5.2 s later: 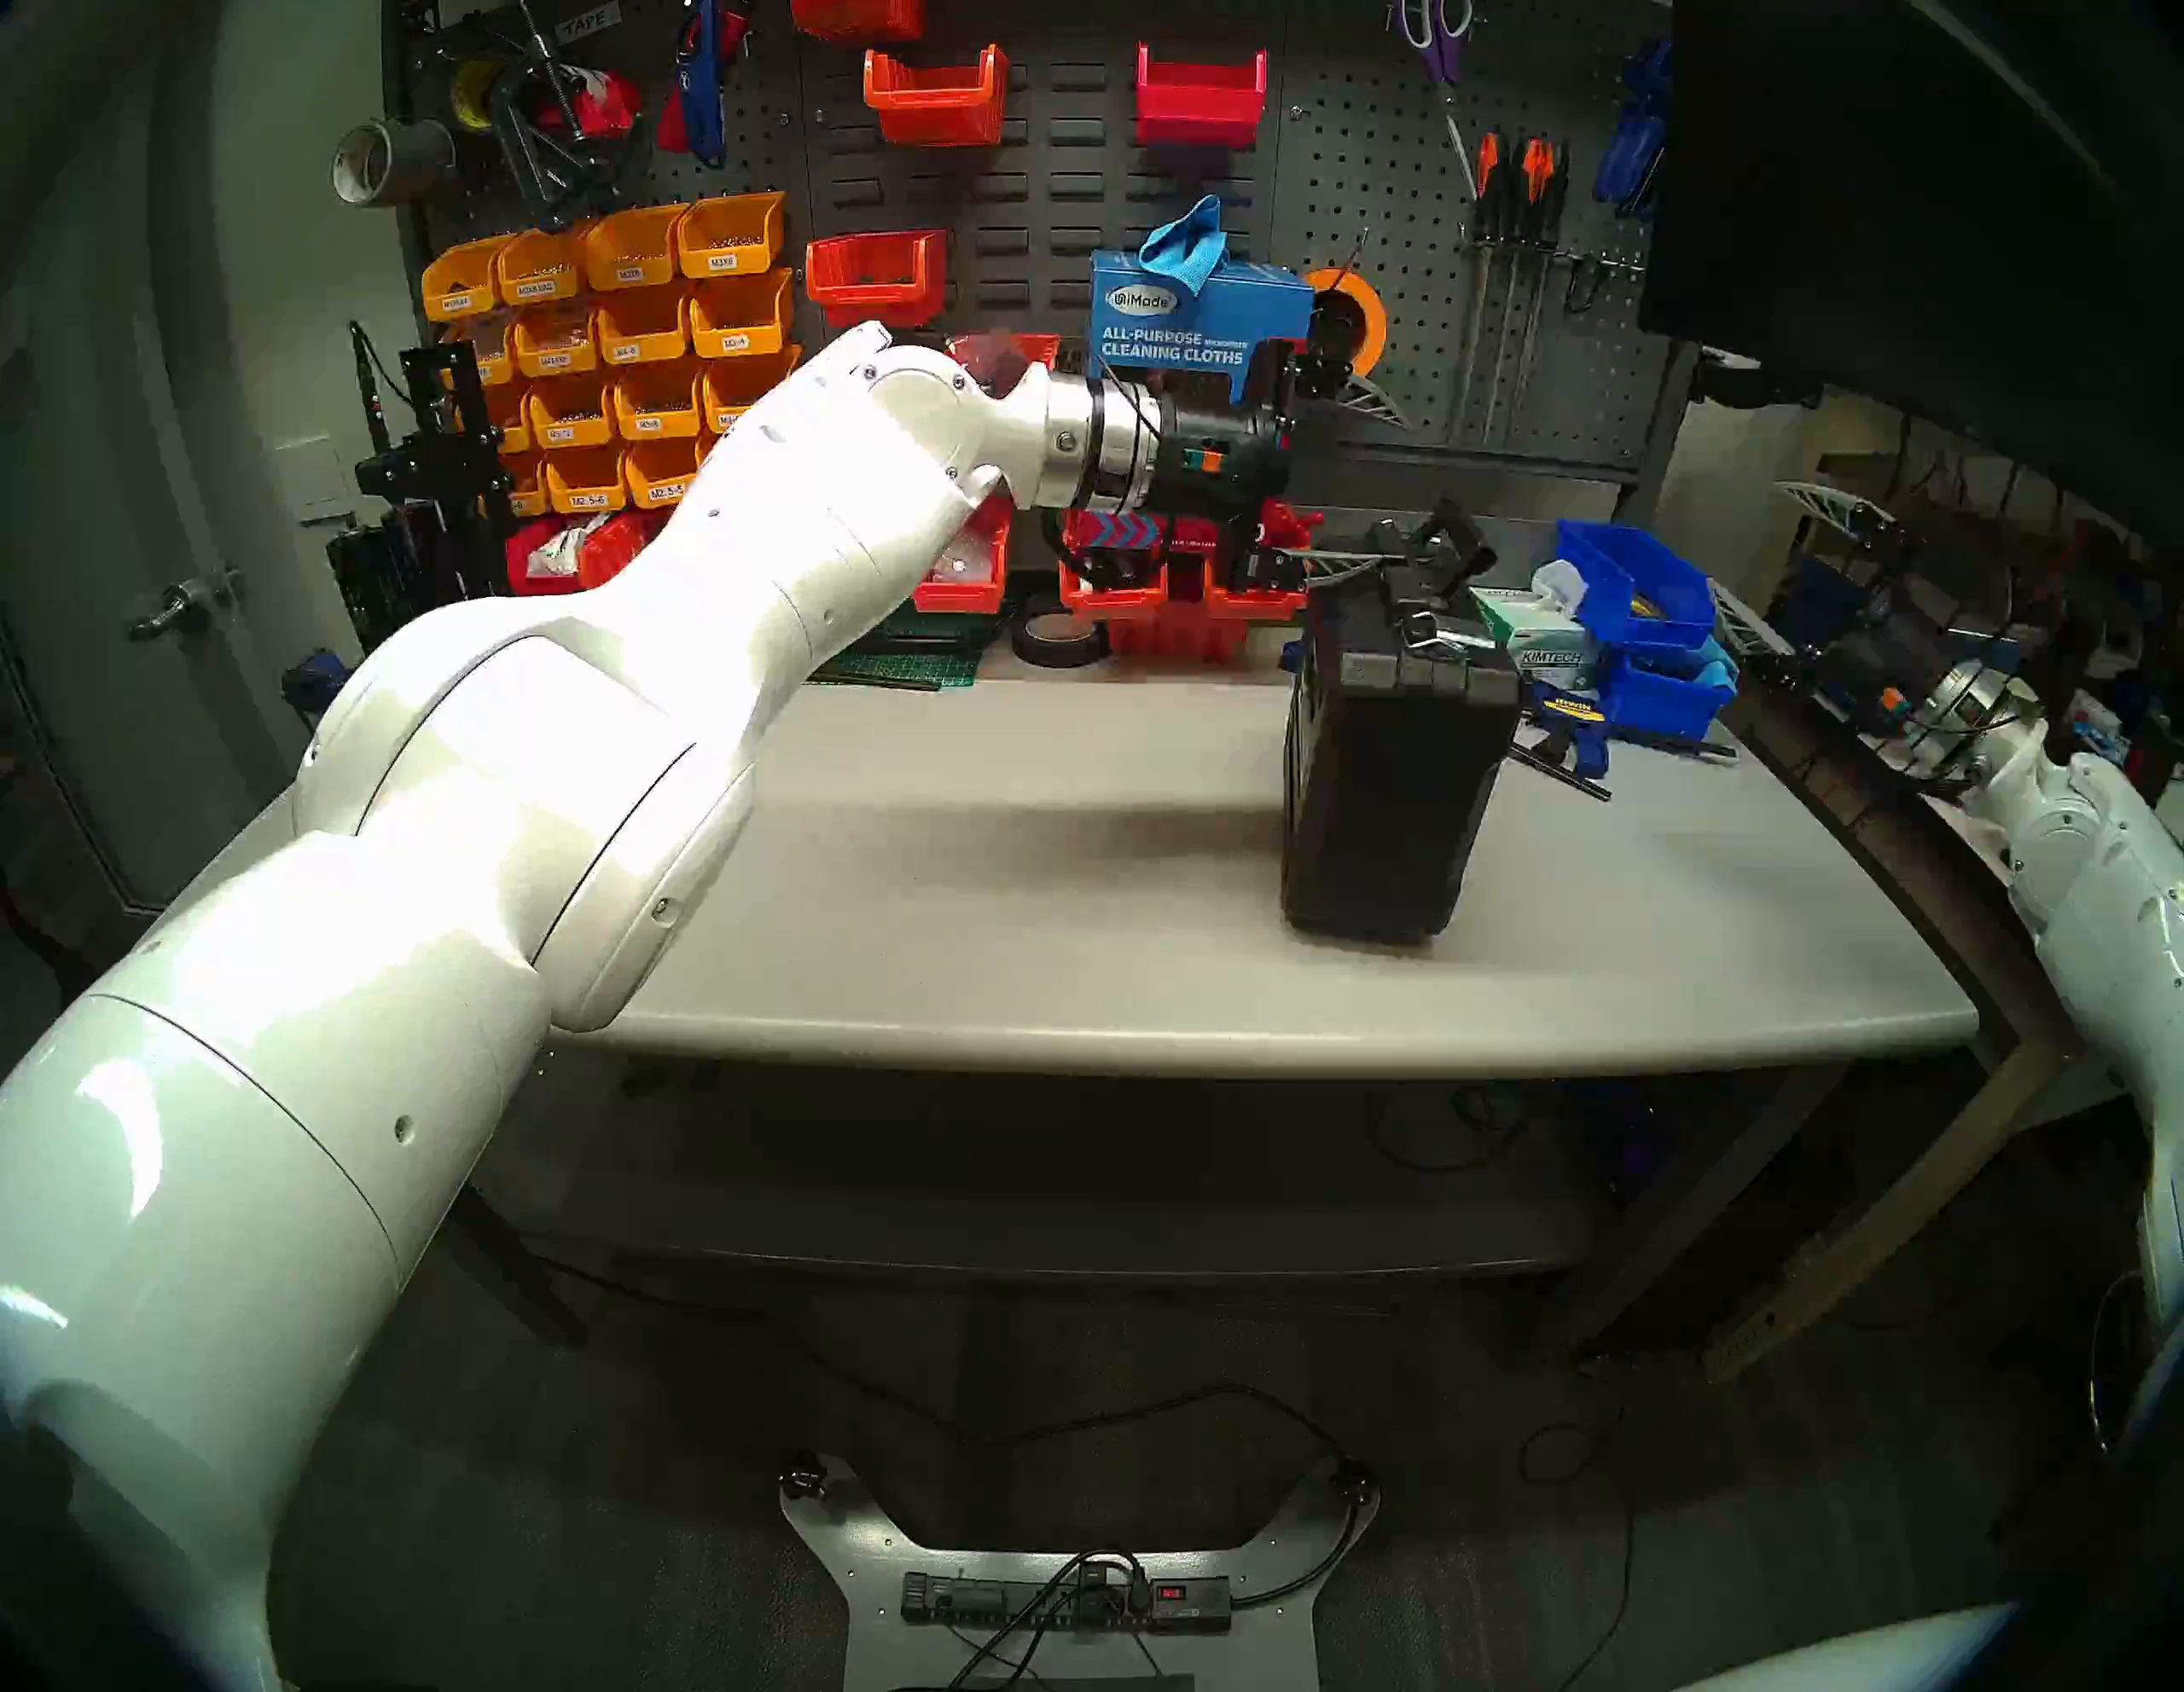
robot's left gripper: [1361, 410]/[1331, 538] [1377, 379]/[1341, 509] [1410, 374]/[1369, 507] [1450, 409]/[1398, 538] [1467, 417]/[1410, 546] [1455, 433]/[1392, 550] [1404, 468]/[1340, 570] [1411, 467]/[1342, 569] [1397, 454]/[1326, 555] [1391, 421]/[1321, 531] [1418, 392]/[1350, 507]

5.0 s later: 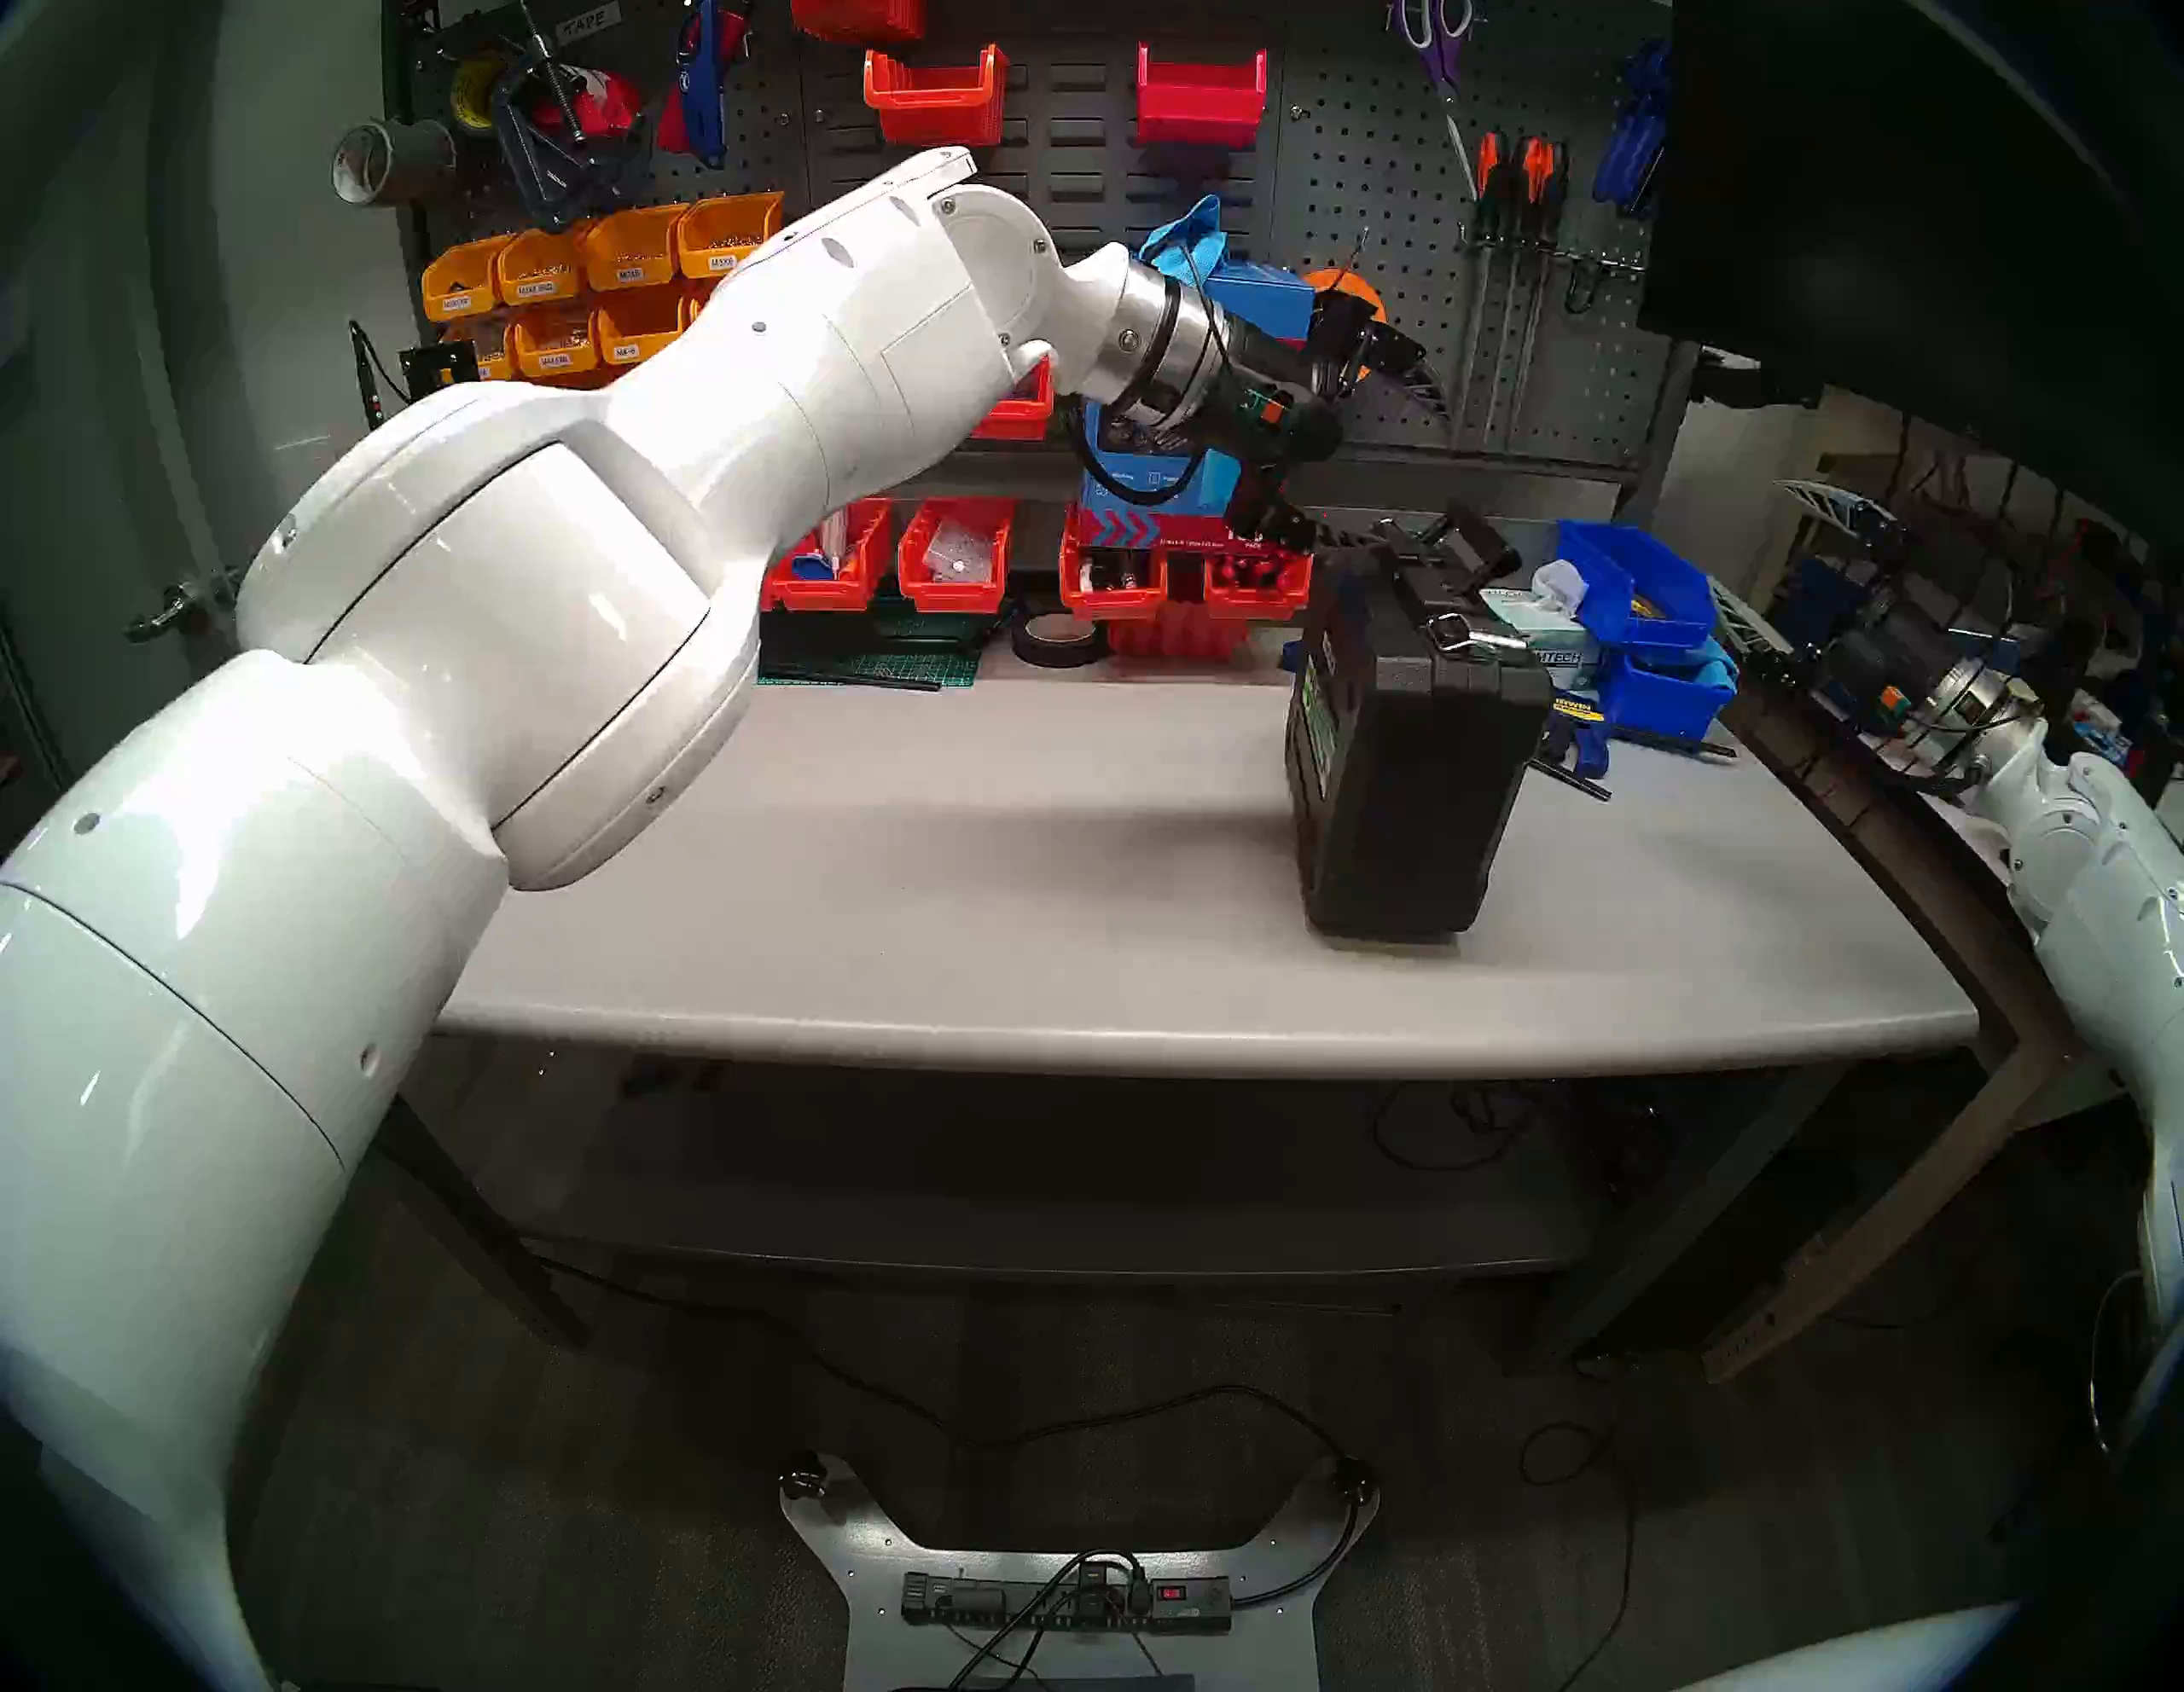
black tool box: [1409, 740] [1409, 740] [1410, 740] [1413, 740] [1415, 740] [1411, 740] [1394, 737] [1362, 720] [1370, 709] [1309, 706] [1256, 706]
robot's left gripper: [1415, 394]/[1347, 509] [1481, 392]/[1409, 510] [1527, 421]/[1450, 537] [1541, 435]/[1460, 549] [1542, 443]/[1457, 553] [1494, 519]/[1462, 557] [1464, 537]/[1456, 547] [1409, 501]/[1405, 512] [1364, 462]/[1364, 471] [1259, 484]/[1260, 493] [1116, 544]/[1118, 553]

